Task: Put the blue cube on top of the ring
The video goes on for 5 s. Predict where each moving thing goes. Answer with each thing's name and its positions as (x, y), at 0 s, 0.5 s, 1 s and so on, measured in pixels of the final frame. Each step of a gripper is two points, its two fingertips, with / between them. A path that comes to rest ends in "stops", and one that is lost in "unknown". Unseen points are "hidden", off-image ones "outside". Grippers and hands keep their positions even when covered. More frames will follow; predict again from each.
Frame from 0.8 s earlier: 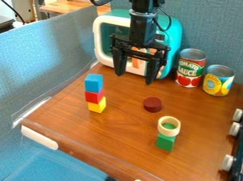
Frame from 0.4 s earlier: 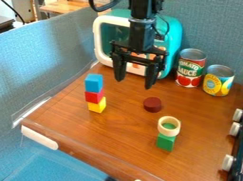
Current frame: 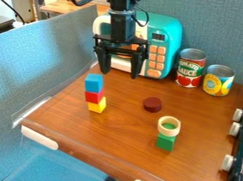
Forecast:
blue cube: (94, 83) (94, 83) (94, 83) (93, 83) (92, 83) (99, 78) (116, 80) (146, 88) (156, 90) (165, 102) (166, 112)
black robot gripper: (105, 73)/(134, 78) (90, 70)/(117, 73) (80, 73)/(107, 74) (80, 83)/(104, 82) (81, 88)/(100, 87) (88, 83)/(107, 84) (105, 84)/(124, 87) (135, 92)/(153, 97) (144, 93)/(164, 101) (153, 106)/(172, 113) (154, 114)/(173, 124)

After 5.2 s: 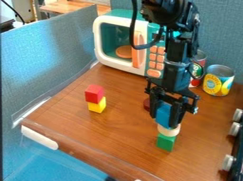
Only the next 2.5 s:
black robot gripper: (153, 118)/(172, 127) (152, 119)/(171, 129) (152, 118)/(174, 128) (150, 115)/(178, 126) (138, 101)/(167, 111) (107, 76)/(139, 86)

